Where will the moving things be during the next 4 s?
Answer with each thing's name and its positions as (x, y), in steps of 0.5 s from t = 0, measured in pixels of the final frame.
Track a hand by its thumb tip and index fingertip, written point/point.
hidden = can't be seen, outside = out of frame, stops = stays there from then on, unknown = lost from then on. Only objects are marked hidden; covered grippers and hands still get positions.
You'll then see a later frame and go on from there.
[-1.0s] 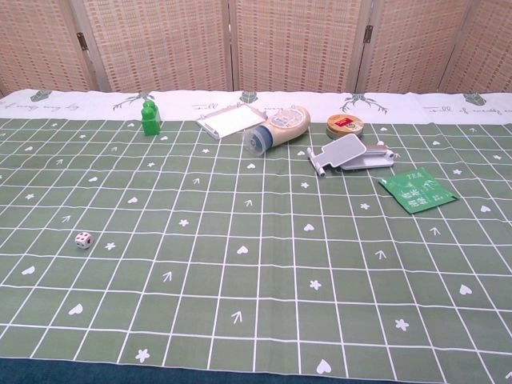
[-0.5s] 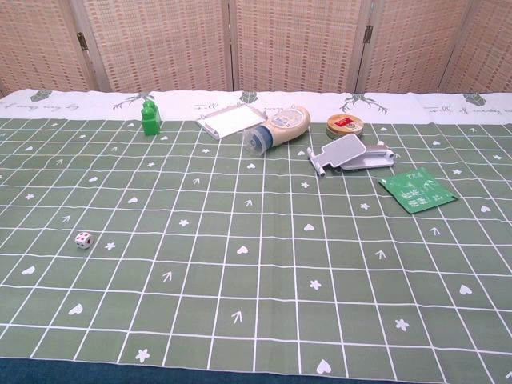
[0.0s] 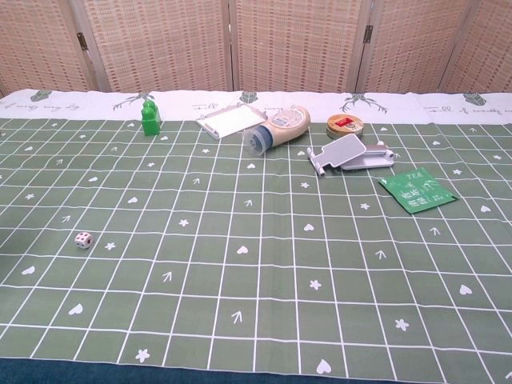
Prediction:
small white die: (84, 240) (84, 240) (84, 240) (84, 240) (84, 240) (86, 230) (143, 190) (148, 161) (148, 161)
robot hand: outside (42, 224)/(70, 190) (63, 242)/(84, 216) (76, 242)/(87, 225) (80, 246)/(89, 232) (83, 234)/(88, 222) (94, 125)/(110, 44) (52, 143)/(70, 62) outside

